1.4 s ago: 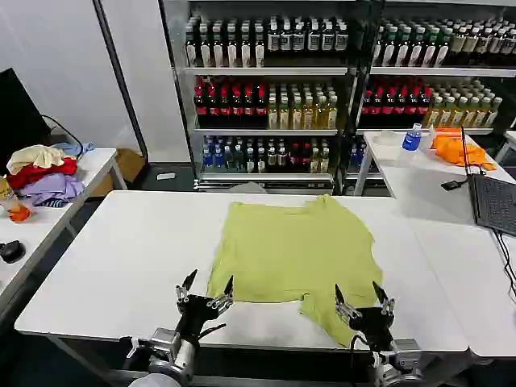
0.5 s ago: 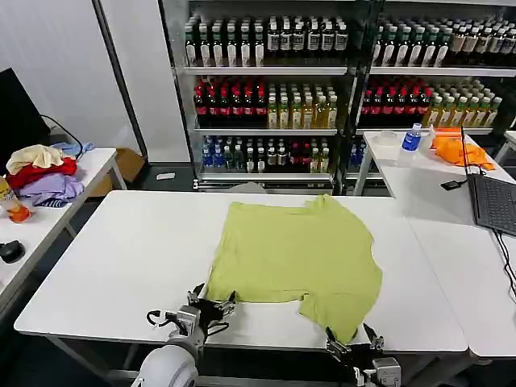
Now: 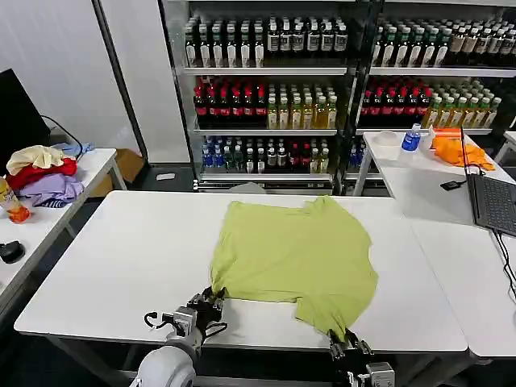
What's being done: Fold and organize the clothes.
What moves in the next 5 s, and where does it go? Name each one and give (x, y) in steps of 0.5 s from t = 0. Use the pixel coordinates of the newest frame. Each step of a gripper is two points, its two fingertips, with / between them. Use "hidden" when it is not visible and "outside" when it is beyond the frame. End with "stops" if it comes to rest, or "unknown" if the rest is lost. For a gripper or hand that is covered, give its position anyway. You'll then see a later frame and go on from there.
lime green T-shirt: (298, 260) (294, 257) (291, 255) (289, 252) (288, 247) (287, 243) (287, 241) (287, 241) (287, 243) stops
robot's left gripper: (219, 294)/(220, 295) (218, 295)/(218, 295) (211, 288)/(212, 289) (215, 276)/(216, 276) (226, 259)/(226, 260) (225, 253)/(226, 253) (217, 250)/(223, 251) (205, 250)/(229, 256) (200, 261)/(225, 265) (210, 263)/(214, 263) (212, 263)/(215, 264)
robot's right gripper: (337, 327)/(337, 327) (341, 316)/(341, 316) (351, 296)/(351, 296) (350, 272)/(350, 272) (345, 250)/(345, 250) (339, 244)/(339, 244) (330, 243)/(334, 242) (321, 247)/(347, 240) (345, 264)/(373, 262) (357, 277)/(357, 277) (358, 279)/(358, 279)

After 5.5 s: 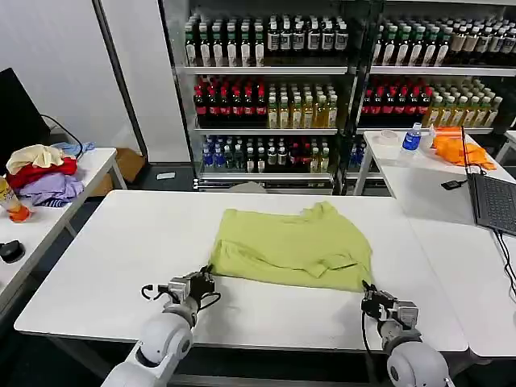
lime green T-shirt: (293, 248) (296, 267) (293, 285) (293, 285) (293, 285) (293, 285) (293, 285) (293, 285) (293, 286) (293, 289) (292, 293)
robot's left gripper: (210, 268)/(213, 269) (206, 297)/(208, 297) (179, 310)/(209, 313) (175, 285)/(204, 289) (199, 249)/(224, 253) (207, 239)/(230, 242) (220, 241)/(221, 241) (222, 243)/(223, 243) (217, 236)/(217, 236) (211, 237)/(212, 237) (209, 255)/(210, 255)
robot's right gripper: (367, 282)/(367, 282) (376, 308)/(376, 308) (366, 310)/(398, 306) (350, 265)/(379, 262) (330, 233)/(354, 231) (319, 226)/(341, 226) (328, 230)/(328, 230) (327, 230)/(327, 230) (330, 225)/(330, 225) (338, 226)/(338, 226) (357, 242)/(357, 242)

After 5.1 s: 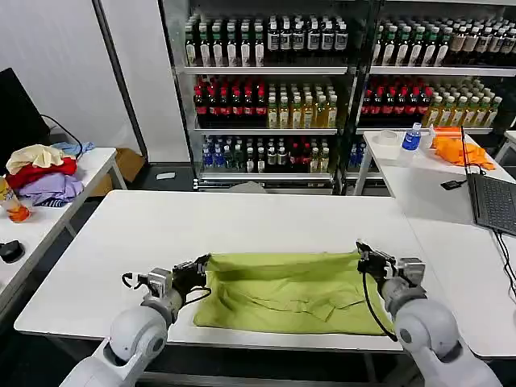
lime green T-shirt: (292, 293) (293, 299) (293, 303) (293, 303) (293, 303) (293, 303) (295, 303) (293, 302) (248, 293) (227, 289) (247, 290)
robot's left gripper: (209, 258)/(210, 259) (209, 273)/(209, 273) (210, 279)/(211, 280) (200, 277)/(226, 285) (210, 282)/(236, 288) (213, 287)/(236, 289) (226, 289)/(227, 289) (224, 287)/(224, 287) (176, 268)/(176, 268) (174, 256)/(175, 256) (230, 263)/(230, 263)
robot's right gripper: (360, 246)/(360, 246) (368, 265)/(368, 265) (364, 269)/(364, 269) (346, 274)/(374, 272) (350, 278)/(379, 276) stops

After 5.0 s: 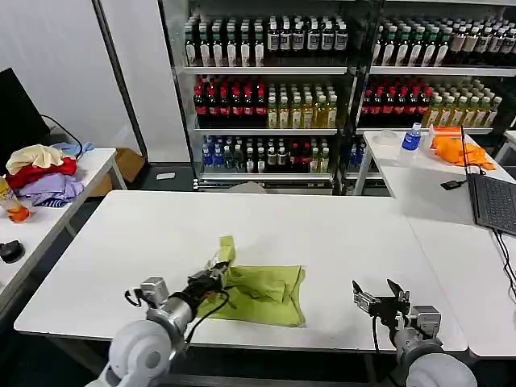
lime green T-shirt: (247, 290) (256, 292) (257, 293) (256, 293) (256, 293) (256, 293) (240, 288) (197, 273) (112, 246) (137, 260) (191, 264)
robot's left gripper: (230, 263)/(230, 263) (250, 273)/(275, 275) (261, 273)/(287, 277) (213, 269)/(238, 271) (205, 285)/(229, 284) (221, 286)/(222, 286) (223, 289)/(223, 289) (184, 260)/(184, 259) (104, 212)/(105, 212) (165, 250)/(166, 251) (227, 261)/(227, 261)
robot's right gripper: (352, 279)/(382, 278) (352, 280)/(381, 278) (350, 279)/(379, 278) (345, 279)/(374, 277) (349, 278)/(378, 276) (350, 277)/(379, 276) (349, 278)/(379, 277) (351, 273)/(380, 273) (346, 268)/(376, 268) (352, 273)/(382, 273) (359, 273)/(390, 274)

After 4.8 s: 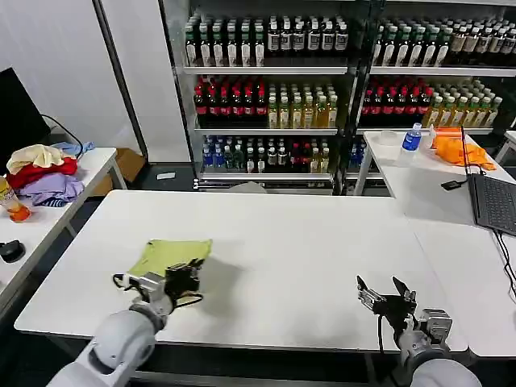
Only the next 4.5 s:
lime green T-shirt: (168, 266) (225, 261) (247, 267) (250, 268) (250, 268) (252, 267) (278, 258) (294, 254) stops
robot's left gripper: (202, 260)/(203, 260) (251, 248)/(276, 255) (274, 229)/(300, 232) (220, 236)/(246, 234) (193, 245)/(218, 241) (190, 247)/(216, 243) (193, 250)/(218, 246) (196, 250)/(222, 246) (197, 248)/(223, 247) (197, 249)/(225, 250)
robot's right gripper: (357, 274)/(387, 275) (358, 271)/(388, 272) (343, 264)/(372, 264) (300, 251)/(324, 253) (288, 253)/(288, 253) (289, 251)/(289, 251) (312, 242)/(312, 242) (323, 232)/(346, 230) (349, 233)/(378, 229) (372, 248)/(405, 245)

